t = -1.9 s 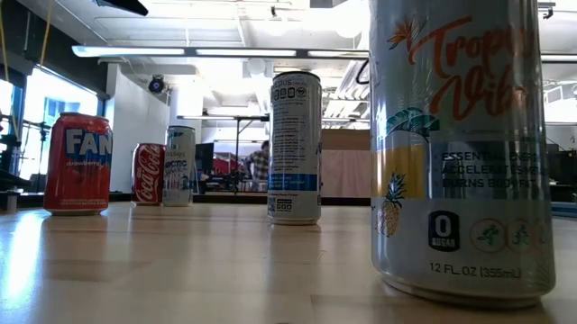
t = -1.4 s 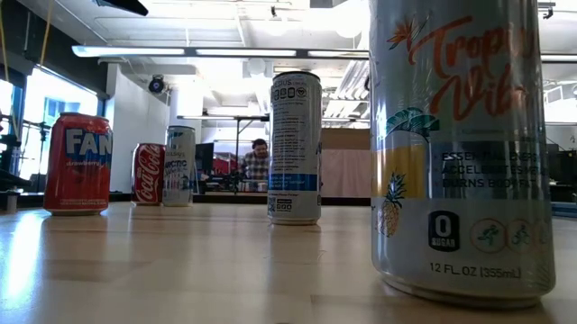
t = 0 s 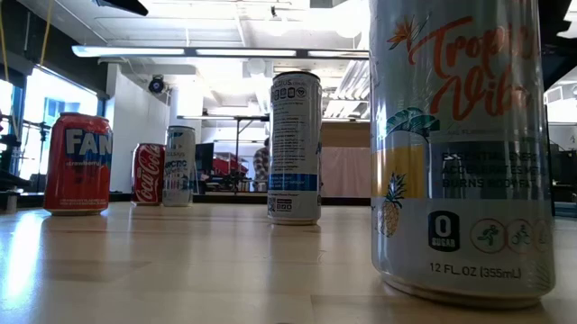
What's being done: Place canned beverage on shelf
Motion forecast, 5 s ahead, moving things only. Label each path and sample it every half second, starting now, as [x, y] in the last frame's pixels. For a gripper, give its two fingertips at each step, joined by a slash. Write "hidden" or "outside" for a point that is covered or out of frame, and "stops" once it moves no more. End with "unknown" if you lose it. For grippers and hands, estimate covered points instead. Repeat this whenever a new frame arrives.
robot's right gripper: [474, 133]/[513, 142] [480, 133]/[488, 135] [484, 133]/[490, 135] [547, 122]/[558, 129] outside outside outside outside outside outside outside

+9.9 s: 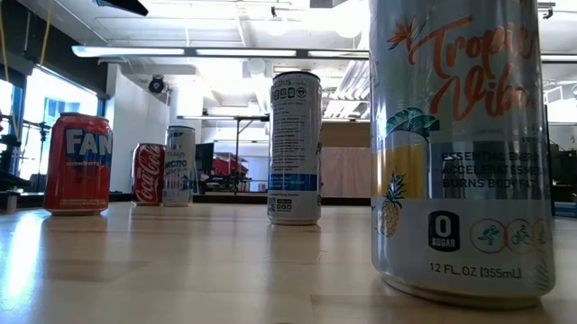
white Celsius can with orange lettering: hidden hidden hidden hidden hidden hidden hidden [382, 146] [380, 149] [377, 152] [374, 156]
robot's right gripper: outside outside outside outside [473, 87]/[463, 104] [387, 107]/[391, 115] [383, 112]/[392, 120] [380, 118]/[387, 125] [379, 123]/[386, 130] [380, 123]/[388, 129] [377, 122]/[382, 127]

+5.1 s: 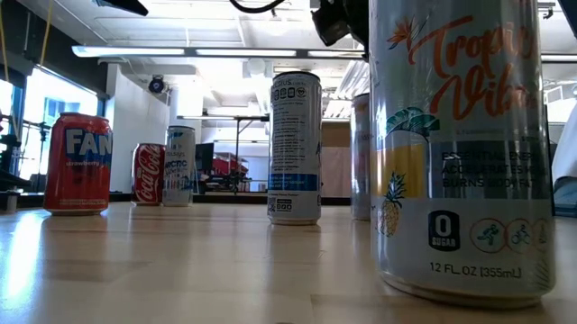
white Celsius can with orange lettering: [373, 157] [369, 157] [369, 157] [368, 157] [363, 158] [357, 159] [358, 159] [368, 158] [378, 158] stops
robot's right gripper: [376, 122]/[382, 127] [365, 108]/[380, 107] [364, 122]/[403, 123] [355, 146]/[400, 157] [339, 169]/[382, 177] [335, 173]/[369, 177] [349, 175]/[380, 176] [385, 169]/[407, 169] [393, 160]/[408, 160] [378, 149]/[405, 153] [368, 156]/[397, 165]

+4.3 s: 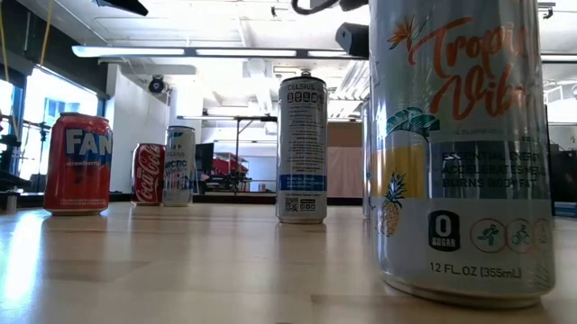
white Celsius can with orange lettering: [384, 157] [382, 157] [379, 157] [374, 158] [372, 158] stops
robot's right gripper: [381, 151]/[403, 153] [372, 155]/[402, 163] [361, 149]/[388, 157] [356, 153]/[384, 162] [354, 147]/[381, 155] [353, 164]/[381, 170] [343, 145]/[370, 155] [339, 135]/[371, 146] [338, 136]/[372, 150] [340, 134]/[381, 152] [346, 134]/[388, 151]

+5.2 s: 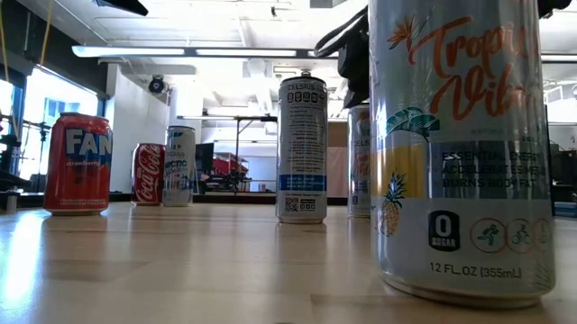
white Celsius can with orange lettering: [369, 160] [367, 160] [365, 160] [363, 160] [362, 159] [368, 130] [380, 76] hidden hidden hidden hidden
robot's right gripper: [344, 133]/[385, 147] [341, 146]/[383, 160] [337, 154]/[378, 166] [337, 156]/[377, 166] [341, 159]/[369, 168] [343, 131]/[372, 139] [358, 57]/[386, 68] [378, 21]/[402, 30] [384, 52]/[409, 58] [388, 73]/[413, 77] [385, 84]/[410, 88]

